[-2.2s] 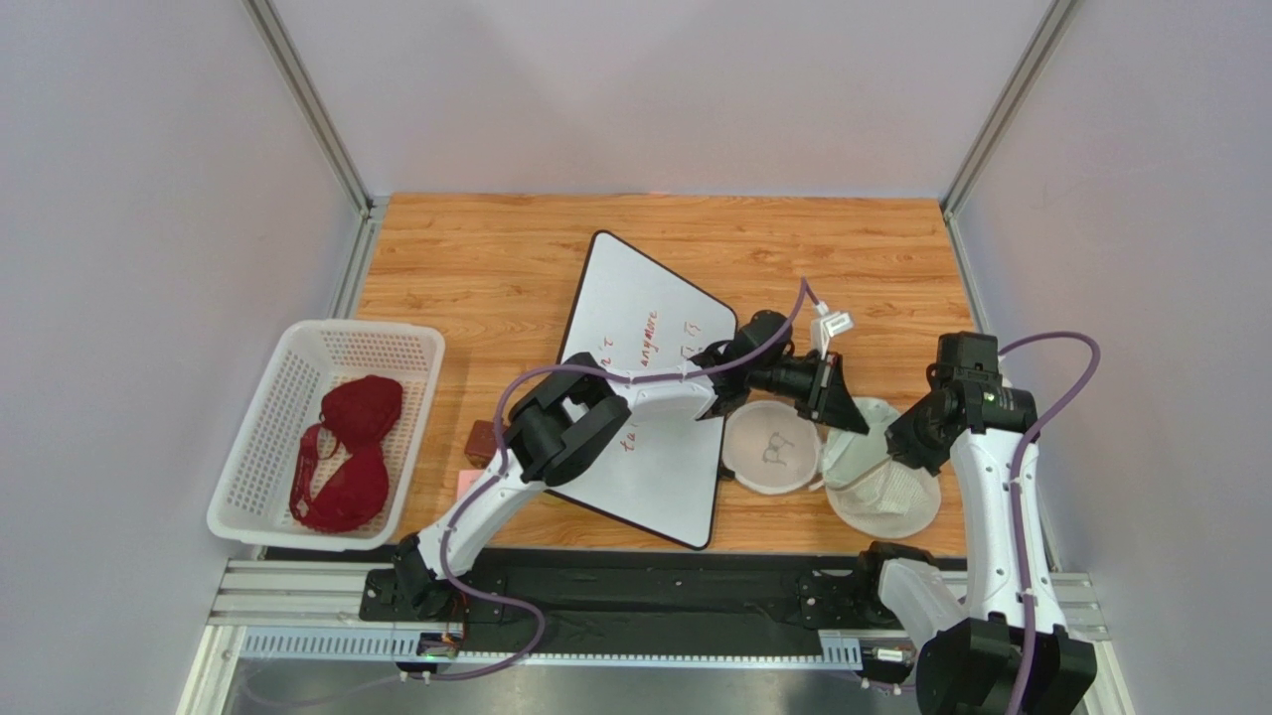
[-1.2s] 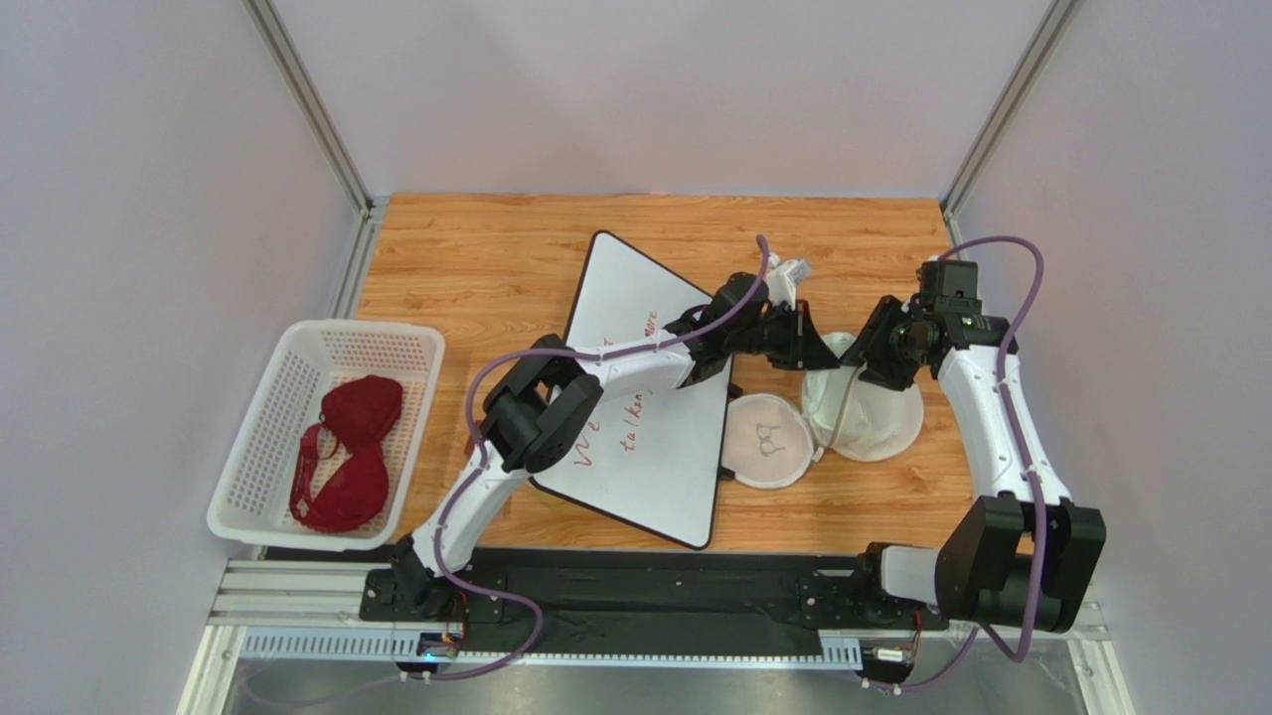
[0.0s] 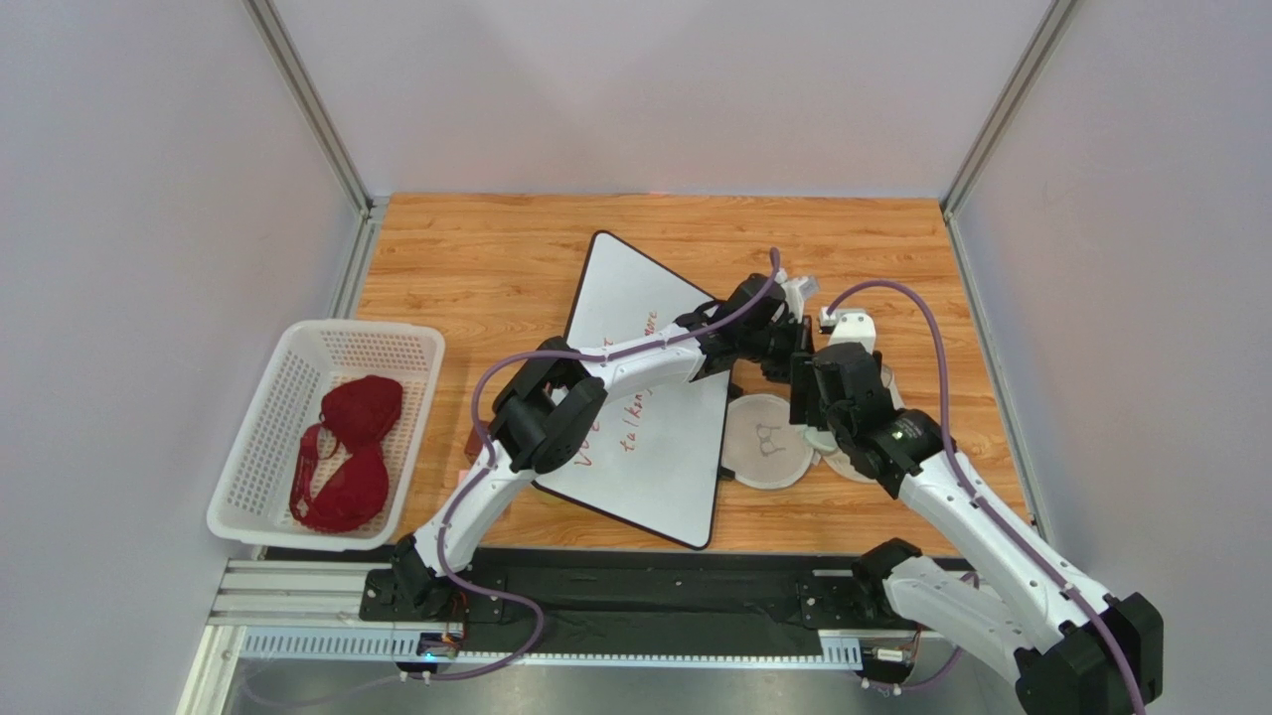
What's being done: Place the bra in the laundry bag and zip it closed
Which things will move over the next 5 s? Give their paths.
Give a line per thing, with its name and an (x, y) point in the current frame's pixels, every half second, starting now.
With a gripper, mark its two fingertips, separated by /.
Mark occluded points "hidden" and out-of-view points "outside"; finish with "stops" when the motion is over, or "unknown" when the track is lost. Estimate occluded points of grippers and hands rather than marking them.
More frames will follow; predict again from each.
pale green bra: (835, 419) (835, 425) (831, 432) (823, 433) (830, 392) (803, 344) (807, 338) (791, 397) (815, 399) (830, 408) (823, 412)
white mesh laundry bag: (815, 433) (813, 445) (827, 466) (832, 474) (831, 475) (829, 451) (815, 419) (815, 409) (818, 417) (821, 426) (827, 433)
robot's left gripper: (828, 387)/(828, 387) (832, 397)/(832, 397) (832, 408)/(832, 408) (819, 410)/(819, 410) (832, 355)/(832, 355) (795, 308)/(795, 308) (797, 304)/(797, 304) (780, 366)/(780, 366) (823, 357)/(823, 357) (835, 382)/(835, 382) (819, 377)/(835, 381)
robot's right gripper: (801, 396)/(844, 395) (805, 399)/(848, 400) (846, 347)/(892, 363) (848, 382)/(892, 398) (884, 451)/(921, 487) (890, 433)/(890, 433) (848, 352)/(850, 353) (852, 347)/(853, 347) (854, 360)/(854, 360) stops

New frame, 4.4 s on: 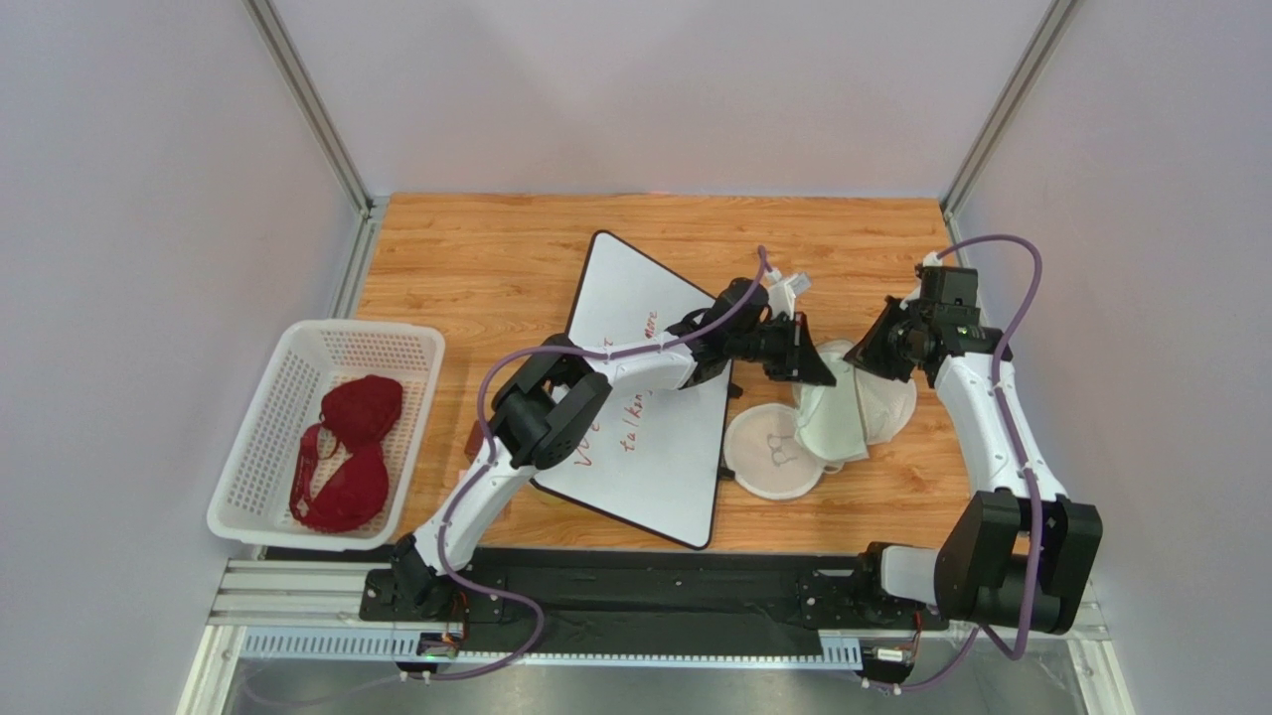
pale green bra: (831, 407) (824, 411) (822, 415) (822, 419) (819, 427) (817, 429) (822, 410) (812, 396) (809, 397) (818, 392) (805, 381)
robot's left gripper: (834, 382)/(834, 382) (826, 374)/(838, 377) (791, 356)/(826, 372) (808, 348)/(827, 370) (825, 367)/(831, 376) (815, 351)/(835, 378) (815, 357)/(815, 357) (778, 365)/(778, 365) (773, 384)/(773, 384) (786, 401)/(786, 401) (803, 416)/(803, 416)
robot's right gripper: (850, 358)/(850, 358) (851, 362)/(853, 363) (857, 361)/(859, 362) (859, 375)/(864, 378) (851, 377)/(855, 379) (846, 377)/(849, 379) (840, 382)/(869, 398) (805, 443)/(830, 469) (804, 428)/(816, 449) (807, 416)/(809, 420) (800, 385)/(802, 388)

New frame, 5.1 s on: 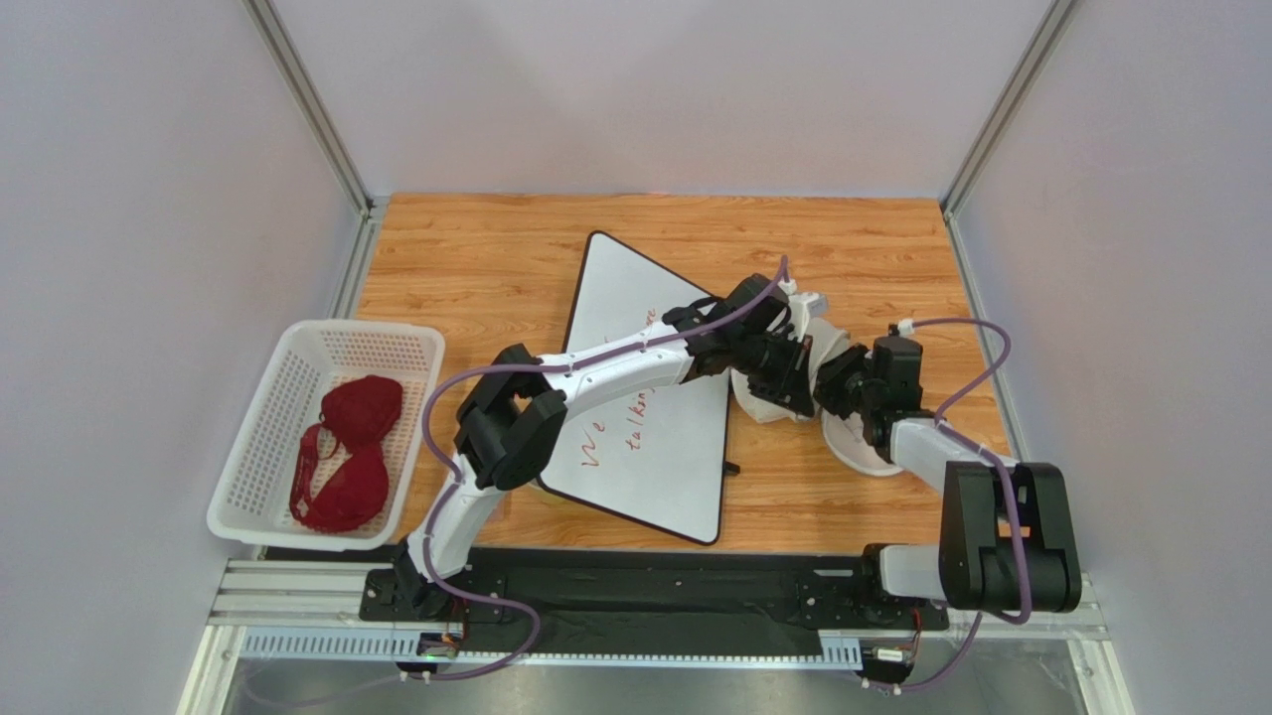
pale green bra: (803, 379) (816, 397) (834, 407) (839, 408) (839, 407) (837, 406) (831, 403) (823, 398) (823, 391) (814, 390) (810, 392)
white mesh laundry bag: (829, 401) (840, 418) (844, 444) (837, 455) (835, 457) (836, 455) (841, 449) (842, 435) (836, 417) (828, 405) (824, 404)
robot's left gripper: (813, 415)/(813, 415) (836, 405)/(836, 405) (830, 402)/(830, 402) (811, 398)/(811, 398) (810, 400)/(810, 400) (815, 407)/(815, 407) (798, 413)/(800, 413) (819, 343)/(819, 343) (826, 409)/(826, 409) (811, 418)/(811, 418) (819, 379)/(823, 381)
robot's right gripper: (799, 373)/(801, 377) (806, 373)/(823, 390) (850, 376)/(890, 417) (847, 439)/(859, 460) (840, 467)/(849, 486) (839, 456)/(846, 469) (863, 442)/(863, 442) (869, 429)/(869, 429) (867, 411)/(867, 411) (866, 390)/(866, 390) (871, 394)/(871, 394)

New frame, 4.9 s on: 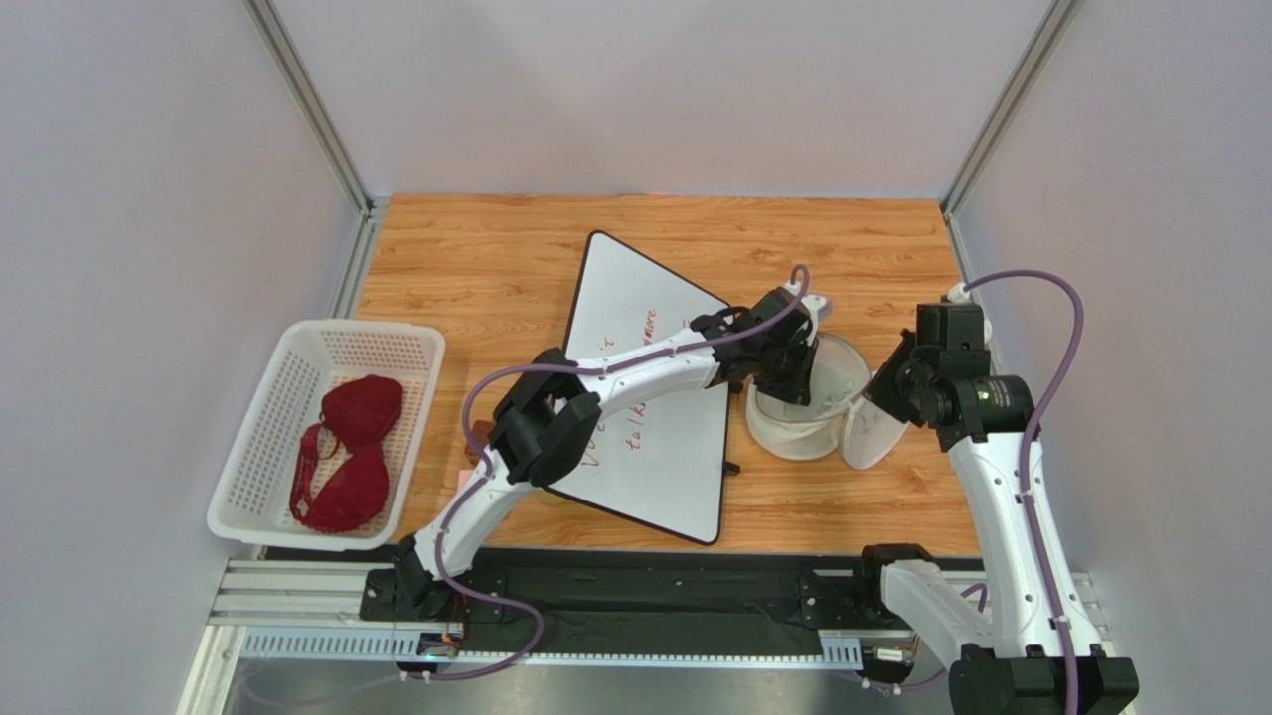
red bra: (350, 453) (350, 453) (350, 453) (350, 453) (350, 453) (350, 453) (350, 453) (352, 450) (356, 439) (384, 305) (449, 250)
white mesh laundry bag: (825, 403) (820, 404) (813, 407) (834, 440) stops
robot's left gripper: (806, 402)/(808, 402) (839, 388)/(842, 389) (795, 391)/(810, 397) (679, 315)/(700, 324) (418, 372)/(449, 354) (349, 429)/(373, 396) (343, 414)/(364, 382) (356, 418)/(366, 401) (348, 407)/(348, 407) (348, 264)/(348, 264) (398, 208)/(398, 208)
robot's right gripper: (871, 393)/(871, 393) (869, 391)/(869, 391) (868, 402)/(868, 402) (853, 429)/(882, 450) (809, 371)/(875, 386) (759, 375)/(822, 378) (755, 384)/(816, 386) (760, 384)/(821, 387) (758, 387)/(818, 390) (728, 379)/(783, 372) (578, 376)/(607, 321)

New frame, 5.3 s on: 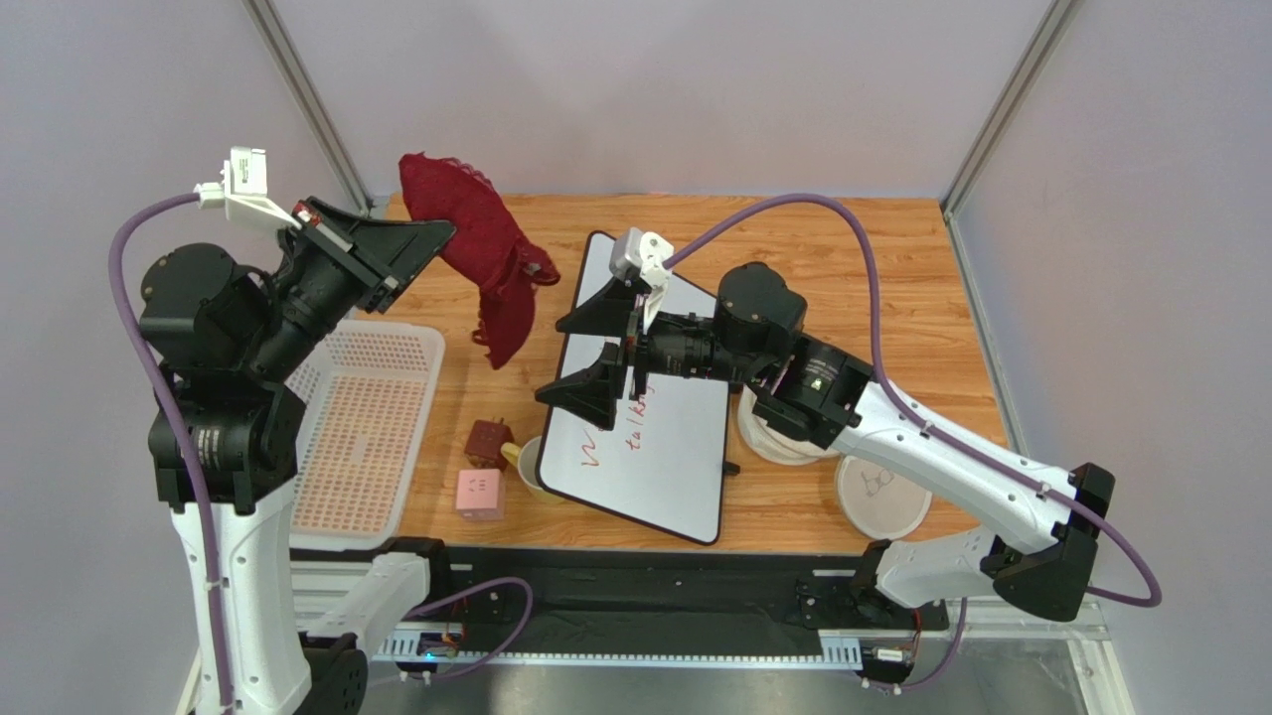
red bra: (489, 250) (511, 298) (519, 294) (517, 297) (512, 302) (508, 300) (504, 319) (521, 377) (583, 473) (679, 337) (709, 401)
robot's left gripper: (447, 223)/(447, 223) (485, 247)/(485, 247) (486, 253)/(486, 253) (487, 256)/(487, 256) (486, 264)/(486, 264) (482, 271)/(482, 271) (478, 269)/(478, 269) (428, 261)/(446, 246) (504, 258)/(523, 268) (638, 290)/(643, 347) (680, 315)/(687, 370)
robot's right gripper: (536, 390)/(556, 325) (509, 377)/(517, 318) (526, 363)/(534, 312) (534, 360)/(542, 309) (509, 345)/(518, 305) (515, 326)/(530, 280) (496, 349)/(506, 306) (495, 366)/(495, 366) (590, 422)/(590, 422) (684, 323)/(684, 323) (704, 345)/(704, 345)

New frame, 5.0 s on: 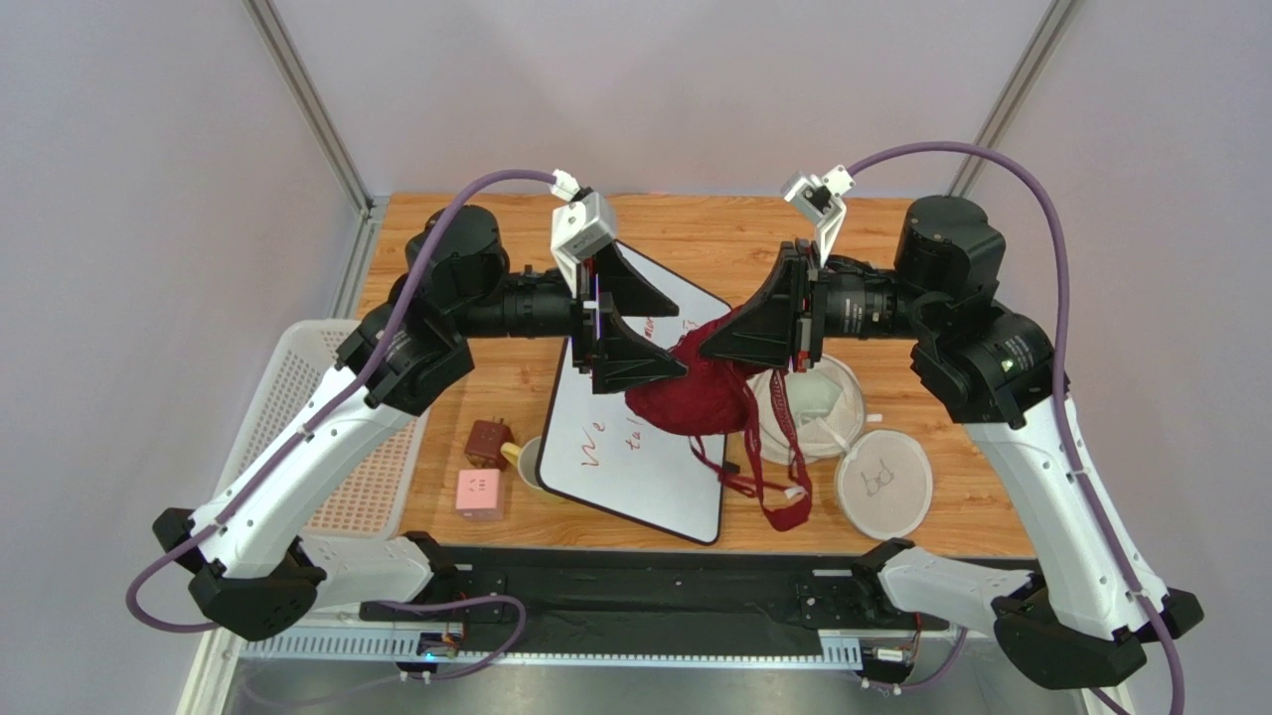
red bra: (710, 401) (704, 399) (728, 383) (674, 433) (649, 481) (645, 497) (640, 500) (665, 452) (682, 440) (712, 428) (718, 431)
robot's left gripper: (679, 313)/(688, 366) (705, 360)/(703, 398) (708, 387)/(708, 387) (665, 415)/(665, 415) (625, 483)/(625, 483) (625, 491)/(625, 491) (639, 471)/(639, 471) (660, 428)/(660, 428) (675, 407)/(675, 407) (733, 371)/(733, 371) (729, 371)/(732, 376)
robot's right gripper: (703, 343)/(703, 343) (721, 368)/(721, 368) (719, 368)/(719, 368) (753, 418)/(773, 385) (731, 435)/(740, 390) (680, 477)/(673, 422) (650, 442)/(650, 442) (667, 413)/(667, 413) (682, 411)/(682, 411) (722, 407)/(722, 407) (729, 410)/(729, 410)

